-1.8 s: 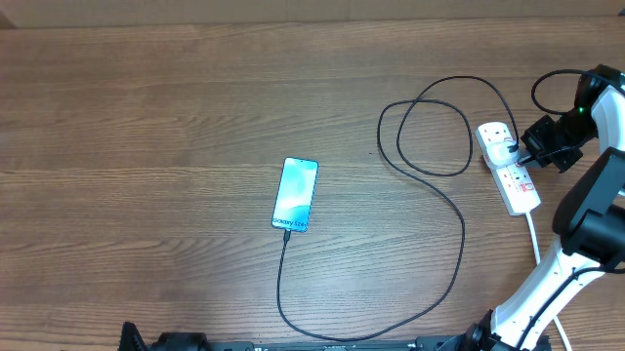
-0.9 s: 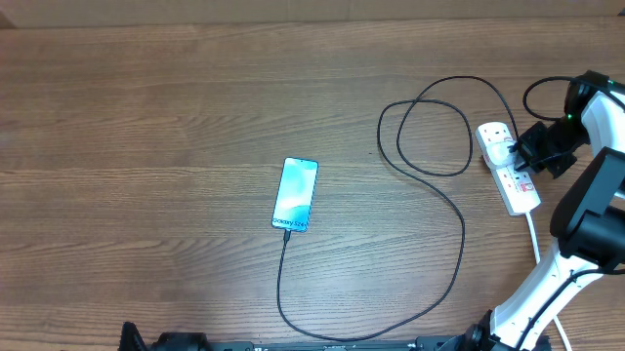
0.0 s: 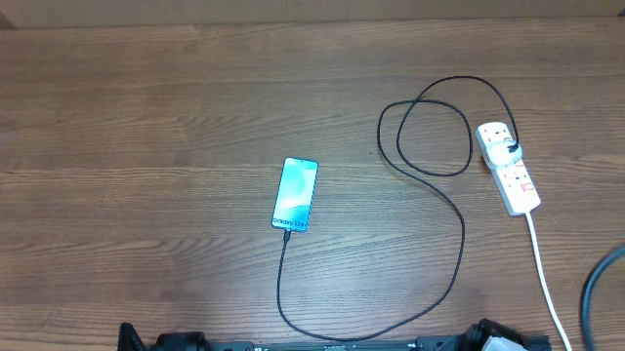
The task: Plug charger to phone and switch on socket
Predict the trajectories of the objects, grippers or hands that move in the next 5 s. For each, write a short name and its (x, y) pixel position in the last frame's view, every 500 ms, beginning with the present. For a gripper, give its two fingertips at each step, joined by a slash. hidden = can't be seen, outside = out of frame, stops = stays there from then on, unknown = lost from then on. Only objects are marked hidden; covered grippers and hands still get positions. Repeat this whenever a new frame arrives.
robot's right gripper: outside (614, 261)/outside outside outside outside (550, 192)/(595, 200) (494, 186)/(518, 204) (491, 187)/(515, 207) (491, 187)/(515, 207) (489, 188)/(518, 206) (474, 191)/(521, 201)

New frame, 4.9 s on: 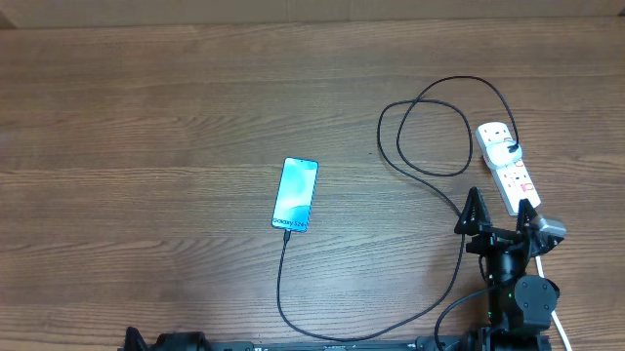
robot's left gripper: outside/(132, 328) outside/(132, 328) outside/(127, 325) (119, 241)/(169, 217) (157, 211)/(205, 202) (157, 209)/(209, 204) (153, 210)/(205, 203) stops

